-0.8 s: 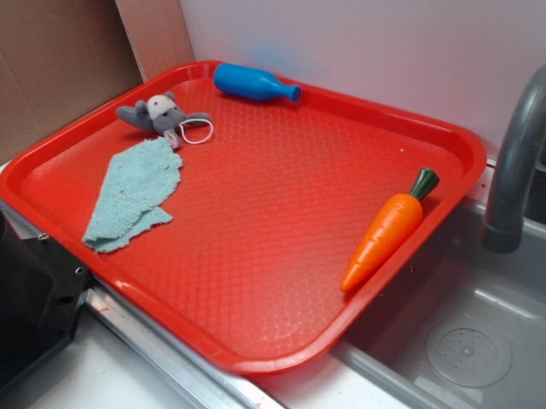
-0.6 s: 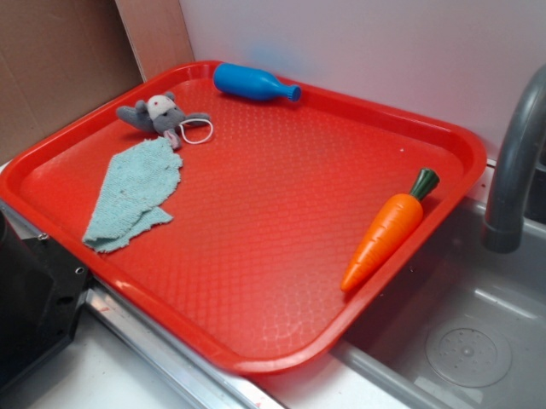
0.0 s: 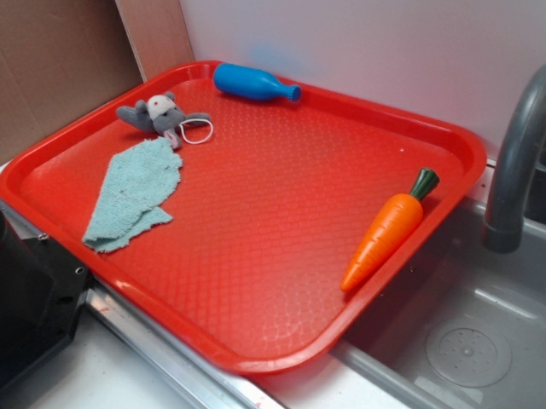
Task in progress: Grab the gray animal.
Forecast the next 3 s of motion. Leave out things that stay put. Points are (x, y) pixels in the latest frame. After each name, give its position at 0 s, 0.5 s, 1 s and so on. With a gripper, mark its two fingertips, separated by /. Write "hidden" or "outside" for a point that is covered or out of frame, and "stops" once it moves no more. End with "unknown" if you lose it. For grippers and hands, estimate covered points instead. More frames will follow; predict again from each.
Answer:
gray plush animal: (160, 118) (160, 118) (160, 118) (159, 118) (152, 115) (139, 111) (113, 70)
robot's right gripper: outside (24, 7)/outside (92, 50)/(150, 21) (120, 85)/(166, 58) (112, 121)/(155, 96) (110, 128)/(142, 108) (92, 75)/(132, 59)

